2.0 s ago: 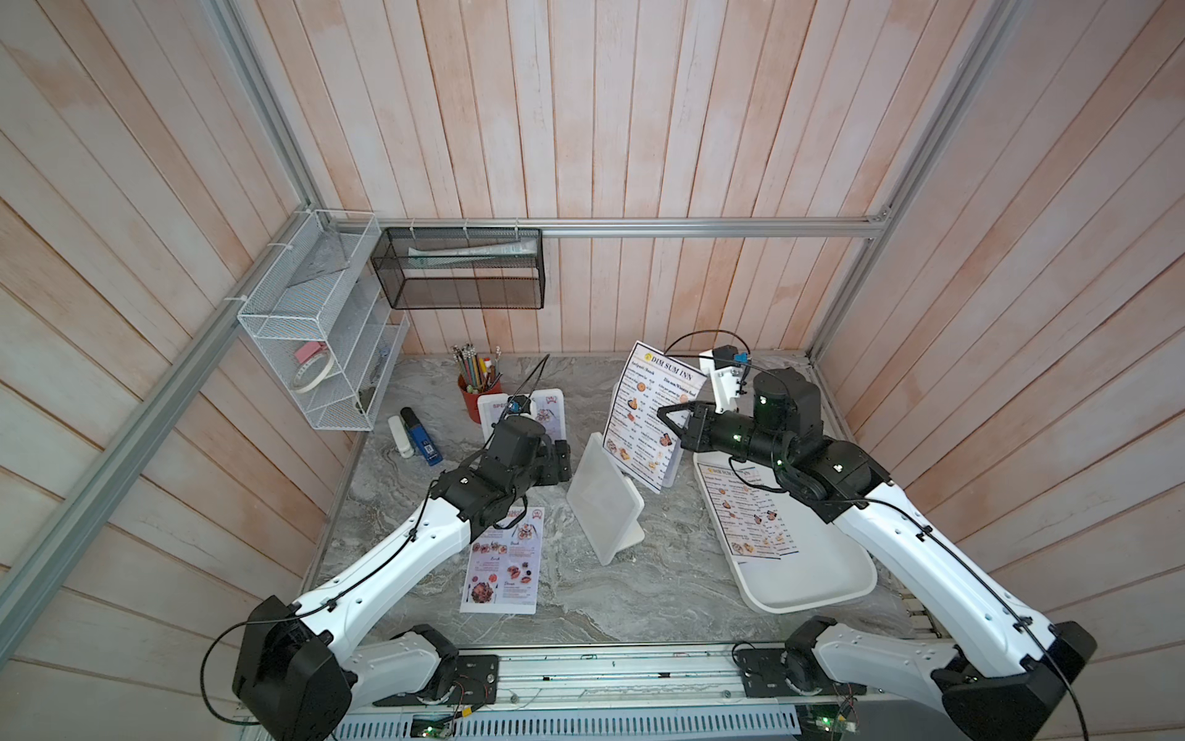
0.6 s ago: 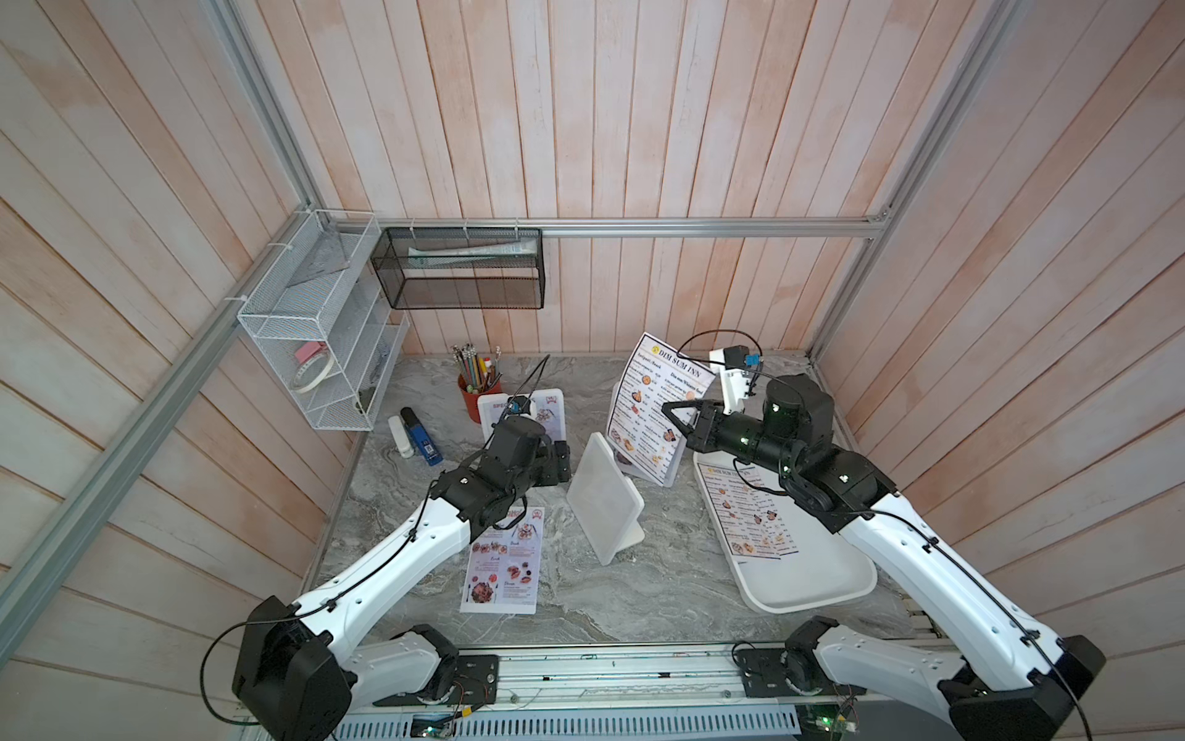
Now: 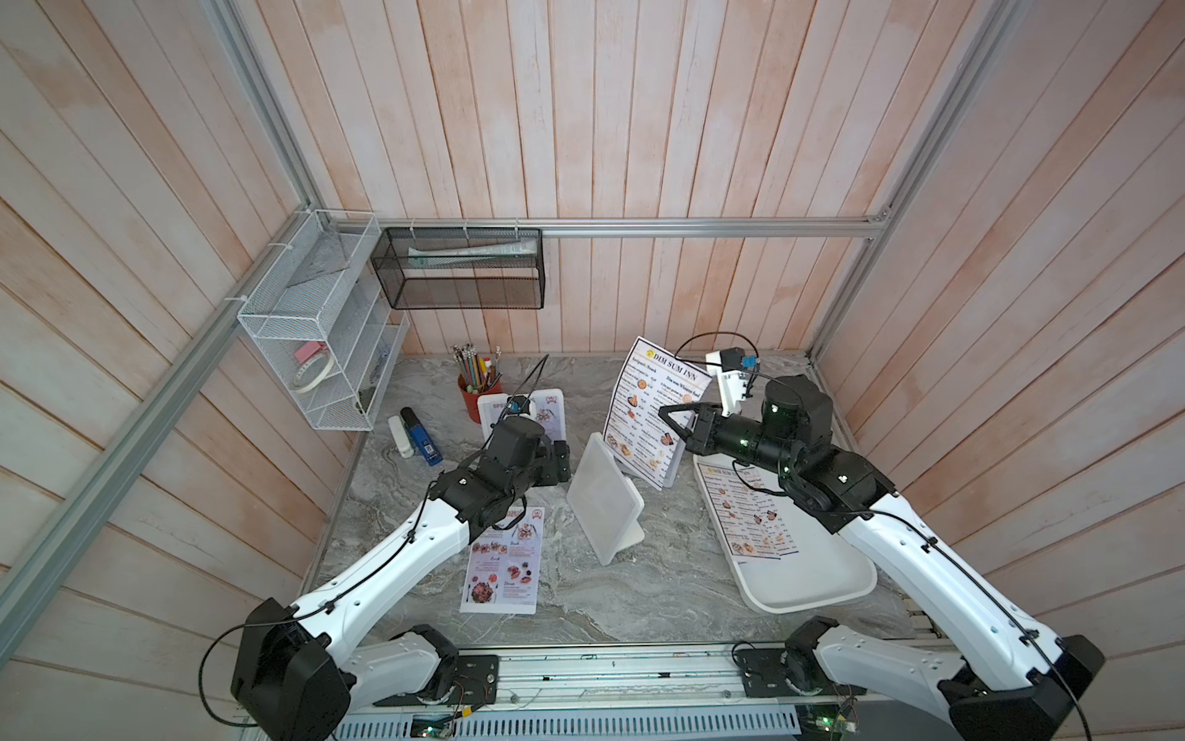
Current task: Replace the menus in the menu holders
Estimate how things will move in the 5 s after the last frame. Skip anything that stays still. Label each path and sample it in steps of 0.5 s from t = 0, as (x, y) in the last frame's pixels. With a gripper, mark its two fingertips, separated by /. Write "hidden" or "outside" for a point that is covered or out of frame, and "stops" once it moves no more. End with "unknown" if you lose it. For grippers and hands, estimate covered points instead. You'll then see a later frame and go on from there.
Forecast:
dim sum menu sheet: (652, 413) (650, 415) (644, 419) (639, 414) (634, 411) (633, 410) stops
robot's right gripper: (661, 411)/(661, 411) (660, 413)/(660, 413) (654, 415)/(654, 415) (645, 407)/(645, 407) (640, 411)/(641, 411) (635, 406)/(635, 406) (635, 406)/(635, 406) (631, 411)/(631, 411) (627, 411)/(627, 411) stops

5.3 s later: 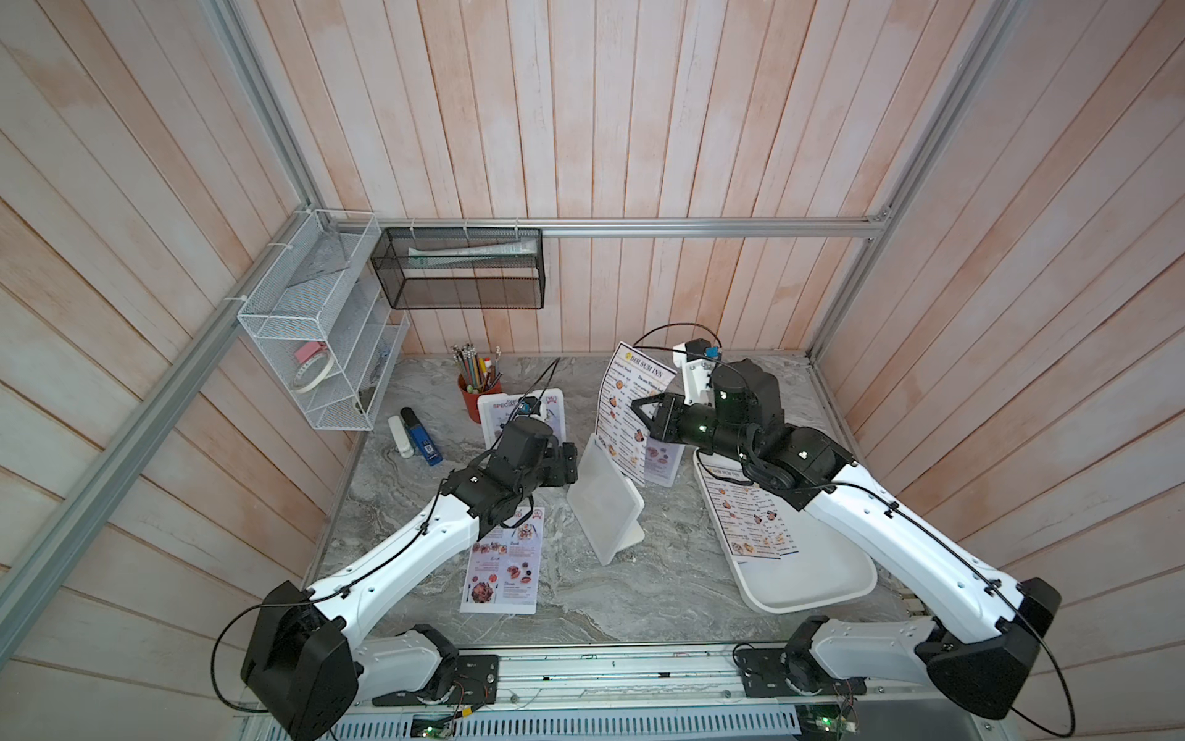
dim sum menu sheet: (631, 411) (629, 415) (628, 425) (625, 428) (625, 430) (626, 431) (625, 432) (628, 447) stops
robot's right gripper: (633, 404)/(636, 405) (634, 412)/(636, 412) (627, 433)/(632, 433) (632, 449)/(632, 449) (635, 448)/(635, 448) (630, 444)/(630, 444) (635, 451)/(635, 451) (639, 456)/(639, 456) stops

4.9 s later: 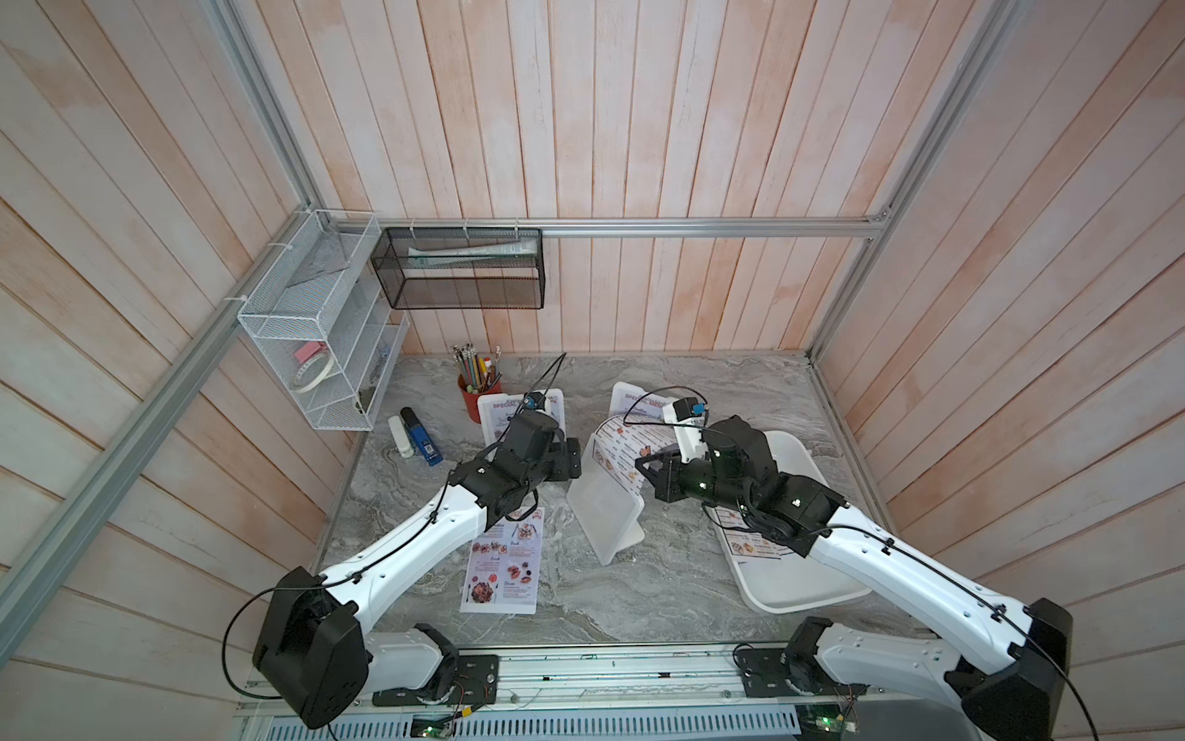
robot's left gripper: (538, 448)/(579, 448) (538, 449)/(579, 448) (540, 450)/(580, 449) (541, 445)/(581, 445) (558, 409)/(602, 410) (580, 414)/(620, 420) (578, 429)/(617, 435) stops
robot's right gripper: (637, 462)/(638, 462) (632, 458)/(644, 456) (631, 452)/(641, 451) (631, 459)/(635, 458) (628, 469)/(633, 468) (627, 470)/(641, 467) (639, 464)/(656, 463) (647, 451)/(661, 453) (652, 445)/(666, 450) stops

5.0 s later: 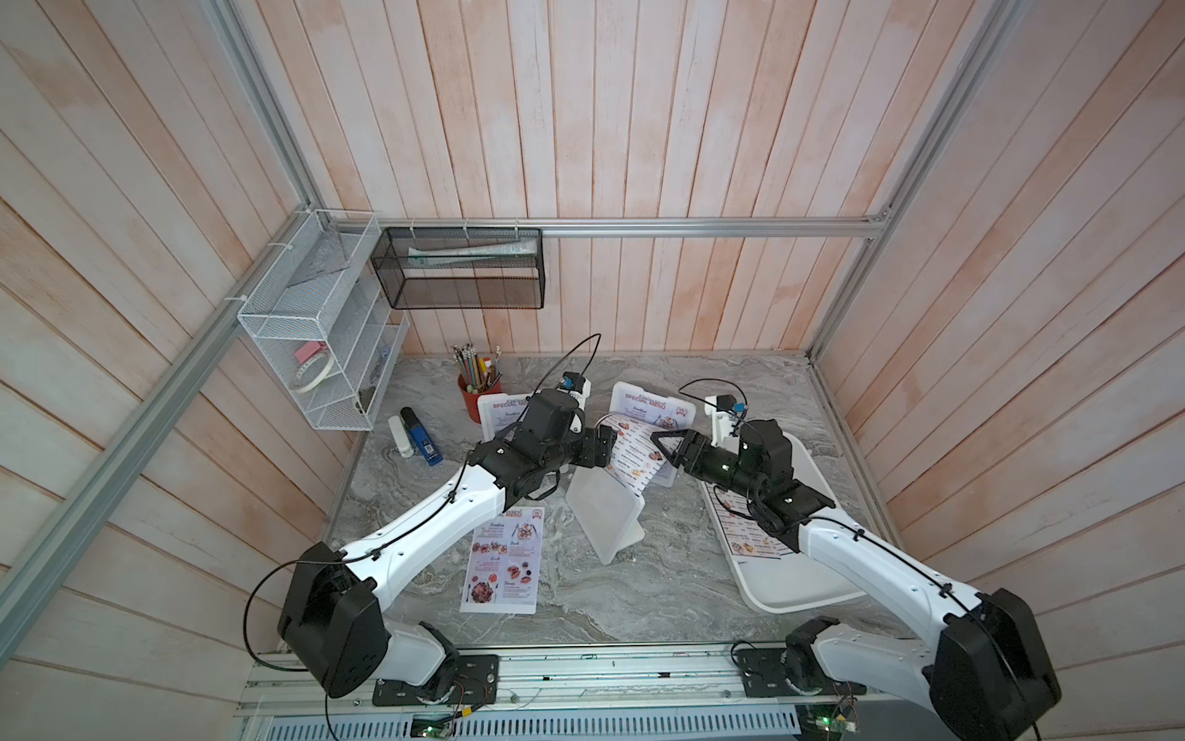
dim sum menu sheet: (629, 452) (631, 449) (633, 444) (635, 440) (635, 438) stops
robot's left gripper: (577, 428)/(616, 436) (578, 429)/(616, 437) (578, 429)/(616, 437) (577, 432)/(615, 440) (572, 429)/(611, 437) (565, 428)/(606, 435) (551, 424)/(594, 429) (545, 424)/(588, 429) stops
robot's right gripper: (654, 436)/(668, 444) (659, 423)/(674, 432) (659, 407)/(672, 413) (672, 395)/(683, 401) (667, 390)/(676, 395) (664, 386)/(671, 391) (655, 387)/(660, 390) (646, 400)/(649, 402) (642, 406)/(642, 406) (641, 410)/(641, 410) (638, 416)/(639, 416)

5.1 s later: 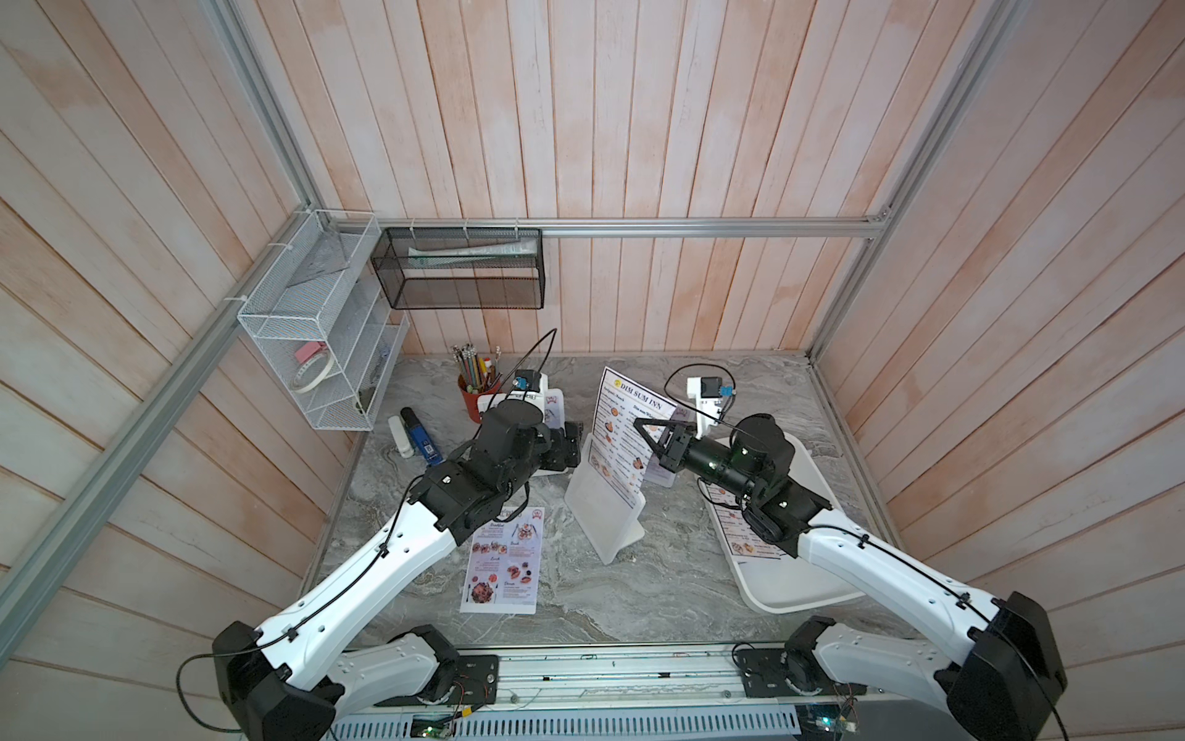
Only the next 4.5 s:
dim sum menu sheet: (626, 435) (620, 452) (620, 461) (620, 461) (619, 465) (611, 482) (604, 494) stops
robot's left gripper: (538, 422)/(582, 426) (537, 422)/(582, 426) (546, 426)/(592, 431) (535, 430)/(582, 434) (525, 448)/(572, 451) (506, 453)/(551, 449) (508, 462)/(549, 456) (523, 464)/(563, 459) (486, 469)/(525, 456) (486, 470)/(525, 457)
robot's right gripper: (636, 421)/(637, 421) (628, 446)/(631, 445) (642, 441)/(653, 441) (683, 377)/(693, 378) (642, 402)/(653, 400) (622, 427)/(633, 423) (618, 443)/(631, 440) (632, 431)/(641, 429) (616, 442)/(625, 439) (615, 436)/(625, 433)

